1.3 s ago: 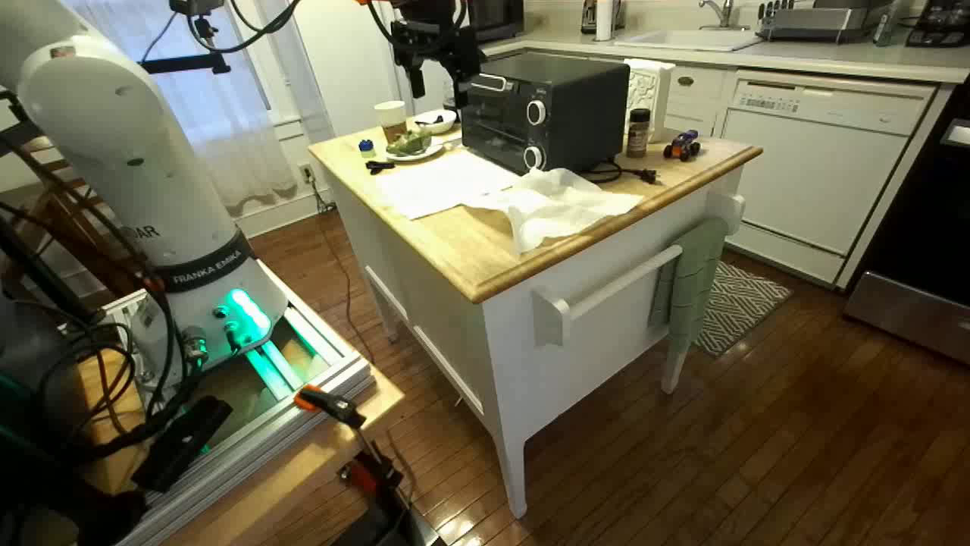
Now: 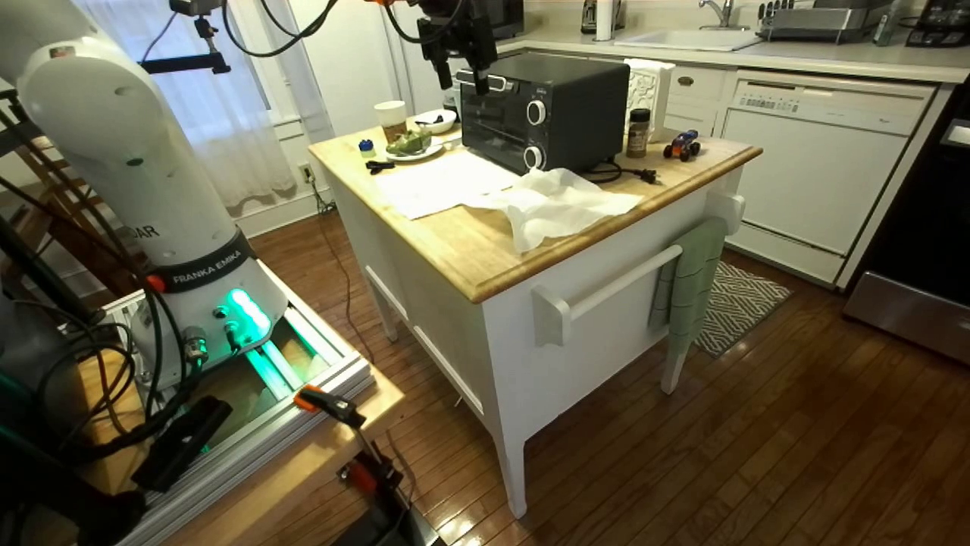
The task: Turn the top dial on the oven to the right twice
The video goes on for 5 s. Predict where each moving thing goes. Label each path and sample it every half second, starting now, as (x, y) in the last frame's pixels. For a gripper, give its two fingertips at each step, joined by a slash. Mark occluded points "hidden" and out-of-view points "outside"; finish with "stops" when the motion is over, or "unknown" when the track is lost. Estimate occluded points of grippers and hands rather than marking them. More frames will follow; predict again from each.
gripper: (482, 94)/(450, 89) (510, 91)/(476, 91) (520, 91)/(487, 94) (521, 95)/(490, 97) (527, 94)/(496, 99) (525, 95)/(495, 101) (528, 99)/(497, 105) (533, 98)/(502, 104) (533, 102)/(503, 108) (536, 105)/(506, 110) (538, 119)/(508, 122)

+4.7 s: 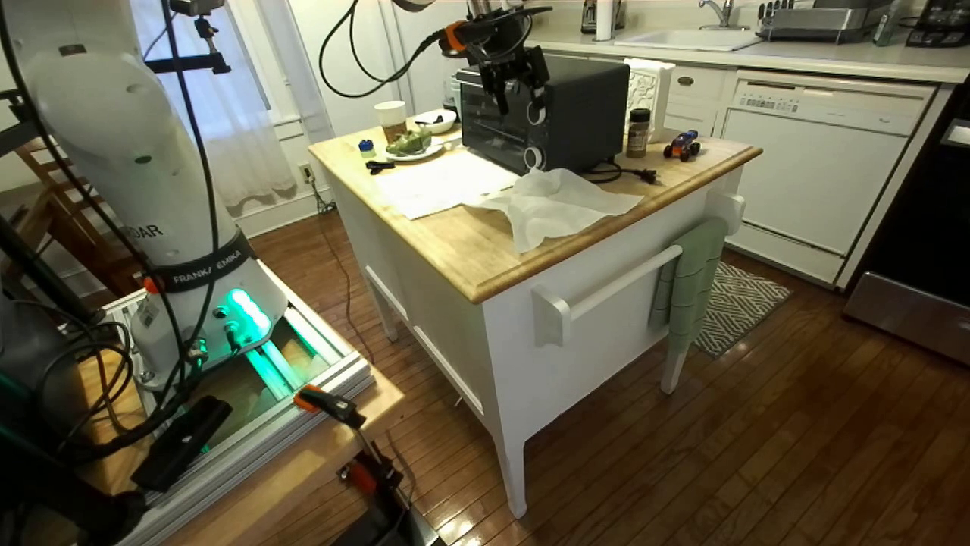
gripper: (538, 108)/(507, 114) (536, 122)/(507, 124) (536, 121)/(507, 123) (535, 106)/(507, 110) (537, 99)/(508, 103) (537, 99)/(508, 103) (537, 102)/(507, 103) (536, 106)/(506, 104) (537, 107)/(506, 103) (538, 114)/(508, 109) (535, 128)/(506, 122)

